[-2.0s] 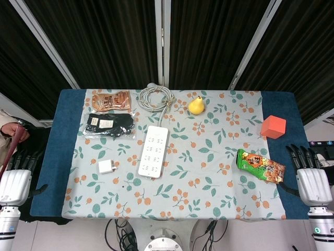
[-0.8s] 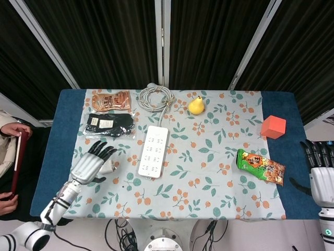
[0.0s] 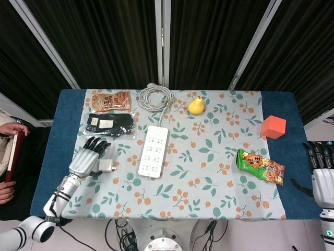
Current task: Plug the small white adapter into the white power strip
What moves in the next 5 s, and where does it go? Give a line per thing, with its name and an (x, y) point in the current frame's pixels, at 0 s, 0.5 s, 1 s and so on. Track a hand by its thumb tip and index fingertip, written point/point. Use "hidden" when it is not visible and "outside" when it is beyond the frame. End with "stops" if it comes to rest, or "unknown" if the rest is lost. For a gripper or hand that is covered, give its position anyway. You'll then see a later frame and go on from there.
small white adapter: (106, 165) (109, 162) (109, 162) (109, 162) (109, 161) (110, 157) (110, 157) (110, 157) (109, 156) stops
left robot hand: (102, 172)/(111, 144) (103, 166)/(111, 138) (104, 176)/(110, 156) (103, 176)/(109, 157) (104, 174)/(110, 155) (108, 170)/(113, 153) (108, 167)/(112, 147) (106, 165)/(110, 146) (109, 161)/(112, 150) stops
right robot hand: (291, 179)/(303, 143) (292, 179)/(305, 143) (292, 179)/(305, 143) (293, 179)/(307, 144) (292, 179)/(305, 143) (293, 180)/(308, 144) stops
human hand on the right: (16, 132)/(27, 131) (18, 131)/(29, 131) (18, 133)/(33, 132) (17, 136)/(33, 132) (18, 138)/(34, 132) (17, 138)/(34, 132) (17, 138)/(33, 132) (17, 138)/(33, 133) (17, 136)/(32, 133) (17, 135)/(30, 133) (17, 134)/(28, 133)

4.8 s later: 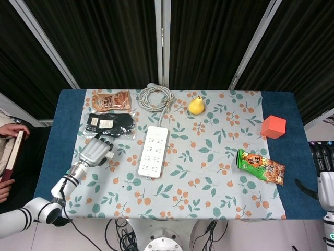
small white adapter: (106, 154) (111, 155) (113, 156) (113, 156) (113, 156) (113, 156) (128, 147) (143, 138) (150, 134) stops
dark red book: (13, 158) (12, 158) (11, 158) (10, 156) (9, 152) (7, 150) (8, 151) (8, 151) (8, 155) (10, 163) (12, 167)
left robot hand: (106, 158)/(111, 150) (111, 159)/(117, 150) (112, 160)/(119, 147) (111, 159)/(116, 144) (112, 162)/(115, 149) (113, 161)/(114, 150) (128, 152)/(131, 141) (145, 143)/(149, 132) (151, 139)/(155, 129) stops
right robot hand: (295, 179)/(310, 144) (297, 179)/(311, 145) (298, 179)/(312, 145) (303, 177)/(319, 143) (302, 175)/(317, 141) (302, 176)/(318, 142) (300, 176)/(316, 142) (299, 176)/(315, 143) (301, 177)/(318, 144) stops
human hand on the right: (17, 134)/(29, 133) (16, 134)/(28, 132) (16, 133)/(27, 131) (14, 131)/(25, 129) (15, 127)/(26, 131) (11, 127)/(20, 130) (14, 128)/(23, 130) (15, 128)/(25, 130) (16, 132)/(25, 133) (17, 139)/(26, 137) (14, 144)/(25, 139)
human hand on the left: (4, 180)/(14, 180) (4, 180)/(14, 180) (3, 180)/(14, 180) (3, 178)/(12, 179) (2, 174)/(11, 174) (3, 172)/(14, 172) (3, 173)/(14, 172) (3, 173)/(15, 173) (2, 181)/(12, 180) outside outside

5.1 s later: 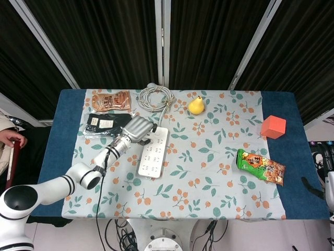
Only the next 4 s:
left robot hand: (150, 140)/(154, 130) (152, 141)/(156, 130) (151, 141)/(155, 131) (150, 141)/(154, 131) (151, 142)/(155, 131) (150, 142)/(156, 131) (136, 136)/(143, 122) (92, 140)/(93, 118) (54, 157)/(50, 129)
right robot hand: (302, 177)/(319, 144) (303, 178)/(321, 144) (304, 178)/(323, 144) (304, 178)/(323, 144) (305, 177)/(324, 144) (305, 177)/(324, 144) (304, 176)/(323, 143) (296, 175)/(311, 142) (289, 175)/(297, 142)
human hand on the right: (13, 145)/(24, 140) (13, 145)/(23, 139) (13, 144)/(23, 139) (13, 143)/(23, 139) (13, 143)/(24, 139) (13, 143)/(24, 139) (13, 143)/(24, 139) (13, 141)/(23, 136) (13, 138)/(21, 133)
human hand on the left: outside (1, 199)/(5, 201) (1, 199)/(5, 200) (1, 199)/(6, 200) (1, 198)/(6, 200) (1, 198)/(6, 200) outside (1, 194)/(6, 199) (2, 189)/(5, 200)

